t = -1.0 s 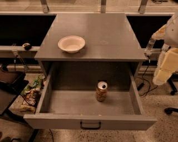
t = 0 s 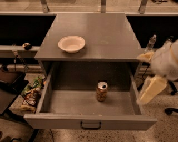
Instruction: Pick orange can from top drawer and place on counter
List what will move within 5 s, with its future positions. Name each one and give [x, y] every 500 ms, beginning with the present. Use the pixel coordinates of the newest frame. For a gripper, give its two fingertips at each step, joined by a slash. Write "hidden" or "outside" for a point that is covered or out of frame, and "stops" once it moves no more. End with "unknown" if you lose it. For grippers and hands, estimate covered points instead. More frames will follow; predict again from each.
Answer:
orange soda can: [102, 91] [102, 91] [102, 91] [102, 91] [102, 91] [102, 91] [102, 91] [101, 87] [98, 80] [101, 67] [107, 44]
gray drawer with black handle: [90, 96] [90, 96] [90, 96] [90, 96] [90, 96] [90, 96] [90, 96] [90, 95] [91, 91] stops
robot gripper with yellow fingers: [140, 103]/[138, 58] [121, 120]/[122, 79] [111, 118]/[118, 81] [109, 117]/[117, 81] [107, 109]/[115, 78] [104, 103]/[113, 77] [99, 99]/[108, 79] [96, 90]/[102, 79] [93, 82]/[99, 73] [95, 70]/[102, 57] [99, 47]/[107, 31]

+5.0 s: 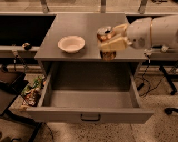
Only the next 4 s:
orange soda can: [107, 44] [103, 25] [95, 20] [90, 26] [88, 30] [86, 32] [87, 32] stops
robot gripper with yellow fingers: [99, 47]/[107, 31] [94, 27]/[102, 13] [86, 19]/[94, 11] [84, 26]/[90, 18] [81, 30]/[88, 24] [79, 33]/[86, 26] [80, 33]/[87, 26] [80, 33]/[87, 26] [77, 32]/[96, 21]

